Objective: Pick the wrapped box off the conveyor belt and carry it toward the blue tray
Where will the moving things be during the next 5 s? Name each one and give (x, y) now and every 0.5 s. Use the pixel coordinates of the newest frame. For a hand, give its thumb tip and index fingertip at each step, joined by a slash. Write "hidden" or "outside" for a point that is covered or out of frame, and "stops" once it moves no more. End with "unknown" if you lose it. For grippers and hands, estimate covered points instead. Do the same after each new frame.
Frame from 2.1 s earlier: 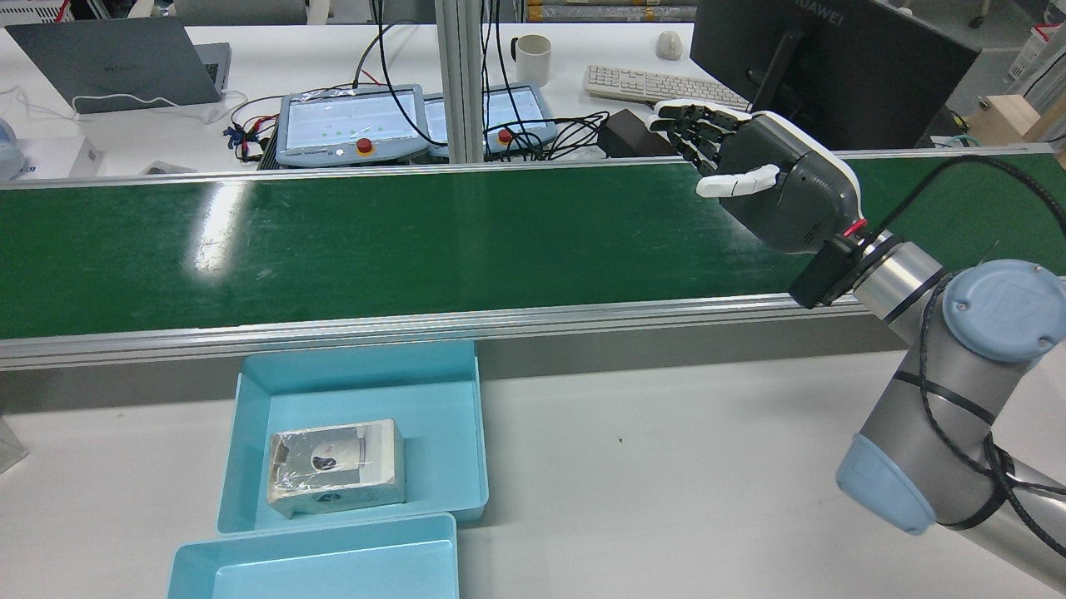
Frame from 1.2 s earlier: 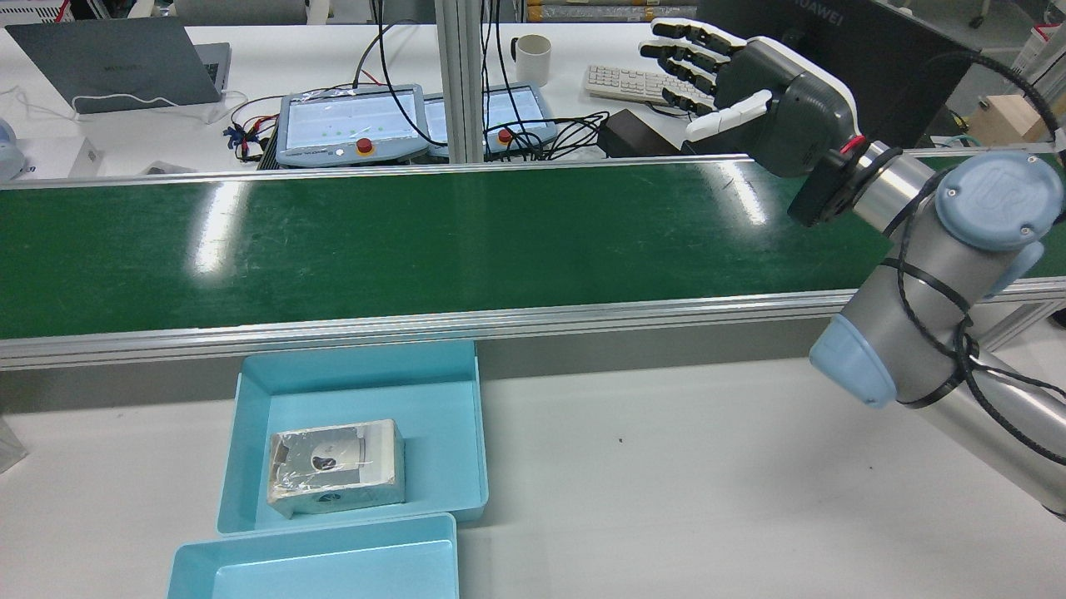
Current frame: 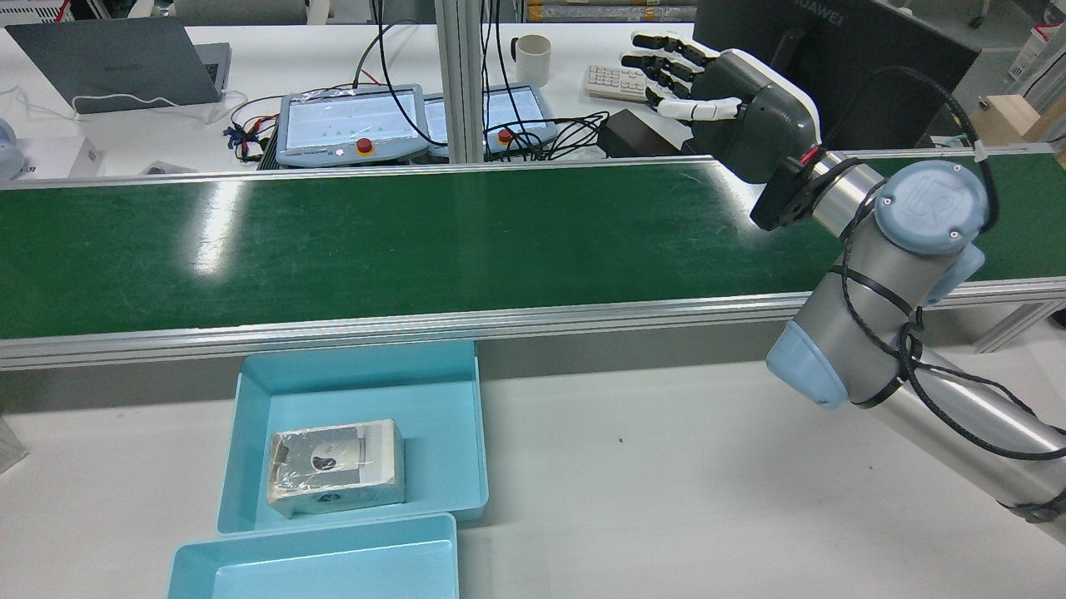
plastic-wrapped white box: hidden (0, 226) (5, 225) (13, 223) (17, 221) (31, 205) (39, 200) (53, 196) (78, 194) (102, 192) (130, 191)
five-fingered robot hand: (660, 108)/(633, 40) (645, 108)/(622, 34) (637, 126)/(616, 48) (630, 156)/(610, 78) (626, 161)/(610, 81) (623, 155)/(608, 75) (625, 154)/(610, 75) (635, 154)/(620, 76) stops

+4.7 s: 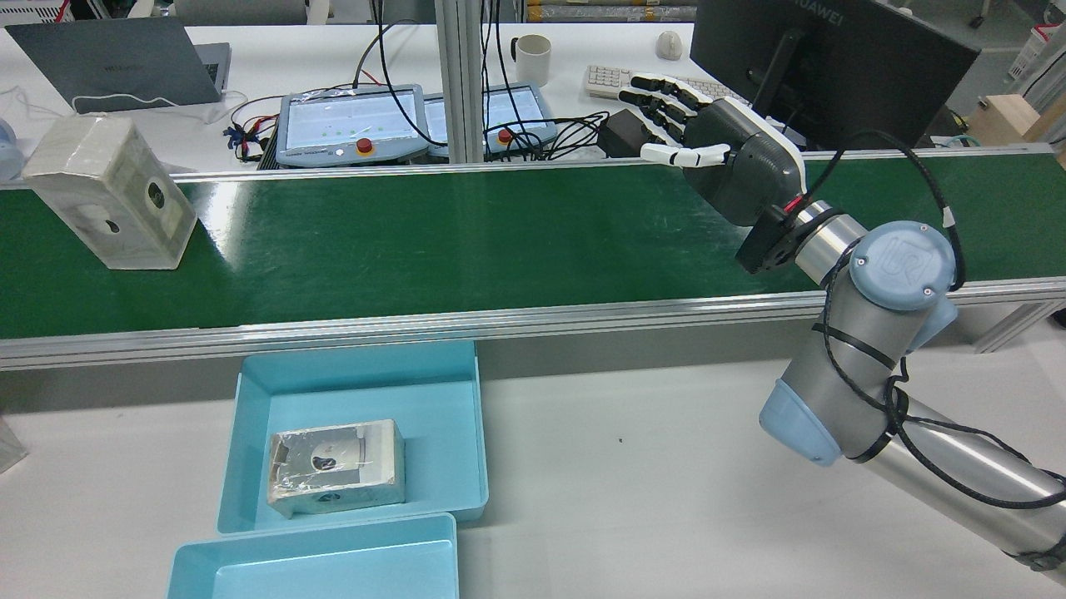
plastic-wrapped white box: (113, 191) (144, 190) (170, 190) (186, 189) (210, 188) (238, 186) (266, 185) (295, 184) (323, 183) (351, 182) (380, 181)
five-fingered robot hand: (643, 151)/(630, 80) (639, 150)/(624, 77) (634, 149)/(618, 77) (620, 164)/(609, 87) (612, 179)/(606, 94) (644, 166)/(634, 87) (675, 153)/(661, 80) (696, 145)/(678, 77) (703, 142)/(682, 76) (647, 153)/(630, 83) (591, 164)/(579, 89)

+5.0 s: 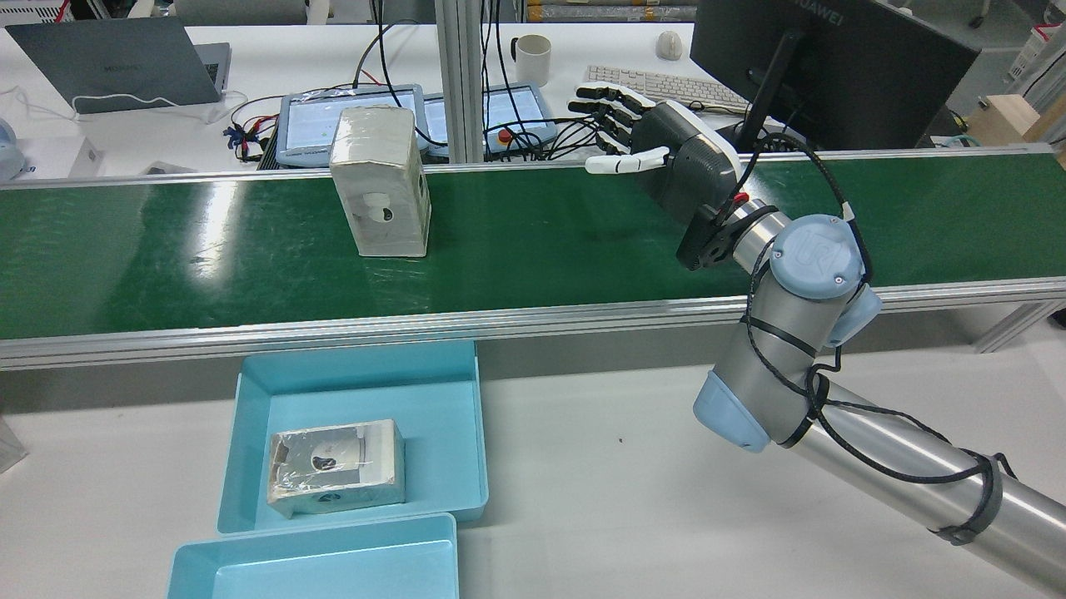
plastic-wrapped white box: (381, 181) (404, 179) (437, 178) (459, 178) (494, 177) (521, 176) (546, 175) (564, 175) (581, 174) (595, 176) (607, 182)
five-fingered robot hand: (588, 165)/(576, 90) (608, 166)/(596, 90) (612, 163)/(601, 89) (609, 166)/(597, 93) (603, 174)/(590, 101) (597, 183)/(585, 110) (591, 191)/(582, 119) (589, 194)/(582, 121) (588, 195)/(585, 121) (592, 186)/(597, 113) (598, 170)/(615, 97)

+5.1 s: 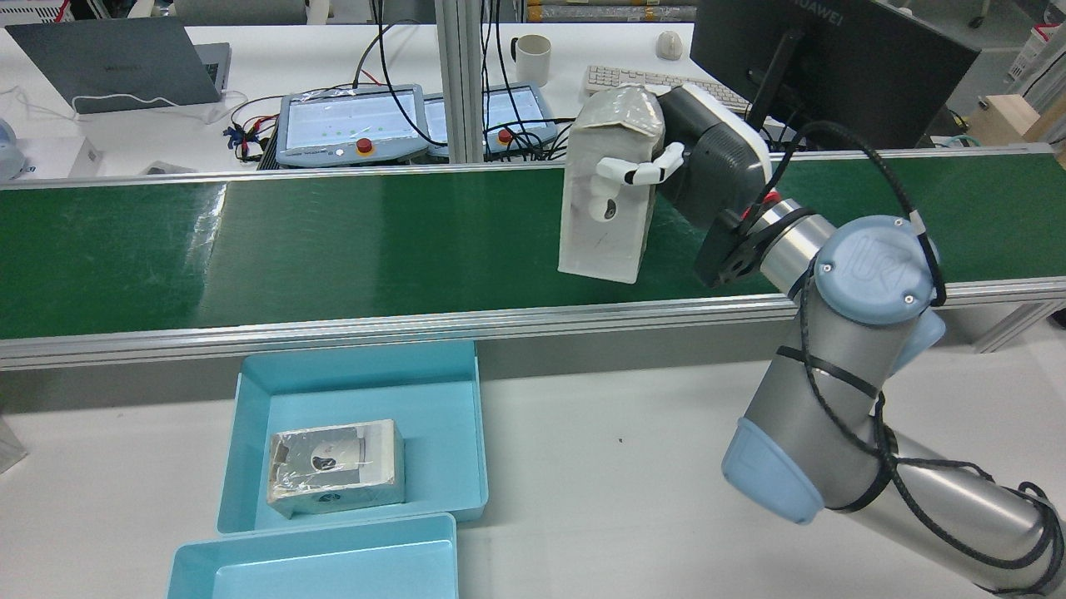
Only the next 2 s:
plastic-wrapped white box: (610, 183) (492, 275) (424, 338) (362, 415) (355, 438)
five-fingered robot hand: (600, 166)/(620, 93) (474, 265)/(488, 178) (396, 343)/(416, 242) (325, 429)/(338, 298) (320, 426)/(323, 273)

